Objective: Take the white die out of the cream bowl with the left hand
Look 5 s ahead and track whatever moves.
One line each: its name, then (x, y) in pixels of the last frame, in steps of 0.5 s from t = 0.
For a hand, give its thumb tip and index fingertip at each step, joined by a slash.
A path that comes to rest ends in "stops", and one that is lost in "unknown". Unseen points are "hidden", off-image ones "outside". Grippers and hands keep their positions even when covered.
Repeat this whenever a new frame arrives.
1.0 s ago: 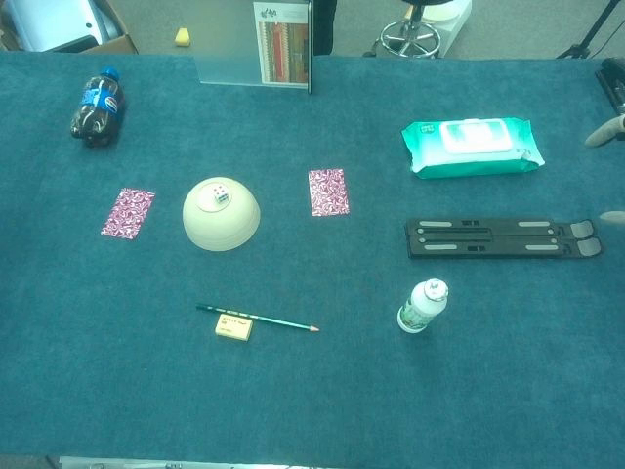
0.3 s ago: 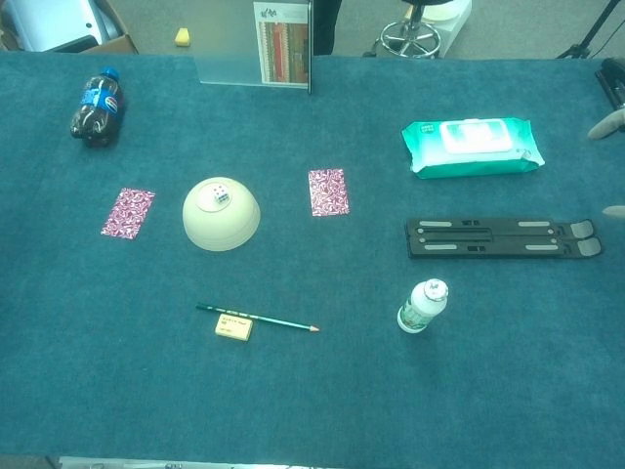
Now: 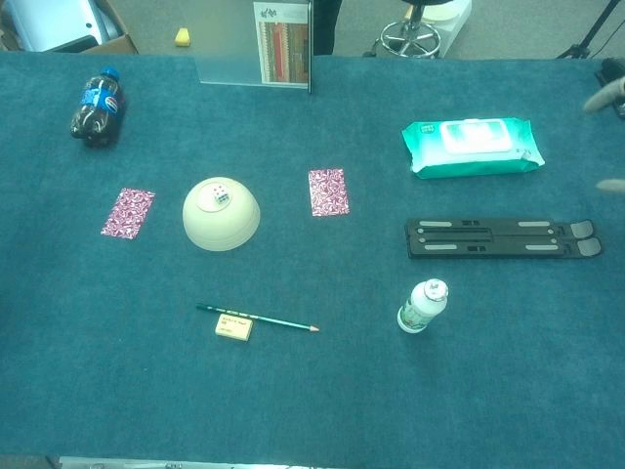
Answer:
left robot hand: outside (99, 215)/(107, 180) (155, 217)/(164, 185) (175, 206)/(182, 176) (194, 197)/(200, 168) (212, 191)/(206, 167) (220, 194)/(208, 175) (229, 200)/(219, 181) (230, 200)/(221, 180) (224, 199)/(215, 181) (222, 200)/(213, 184)
right robot hand: (598, 185)/(585, 108) (599, 160)/(588, 81) (612, 156)/(603, 78) (613, 165)/(603, 89) (615, 172)/(605, 97) (619, 175)/(609, 102) outside outside outside outside outside

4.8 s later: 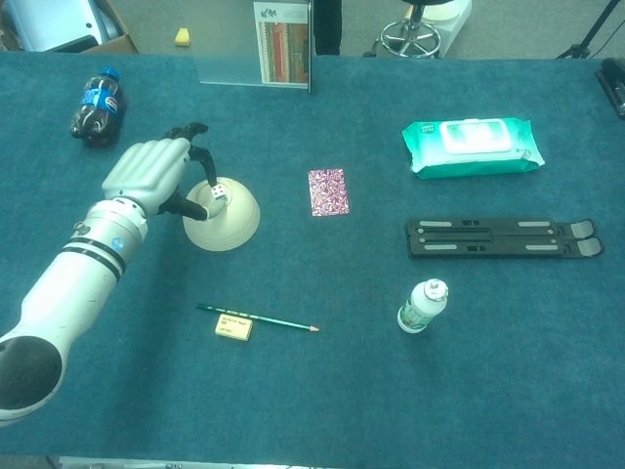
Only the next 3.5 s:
white die: (220, 193) (219, 193) (217, 192) (202, 170) (159, 158) (158, 141) (262, 146) (335, 165)
left robot hand: (223, 200)/(213, 185) (222, 200)/(214, 184) (220, 200)/(215, 184) (205, 179)/(199, 162) (164, 168)/(155, 150) (145, 134)/(128, 76) (118, 150)/(98, 77) (85, 175)/(68, 115)

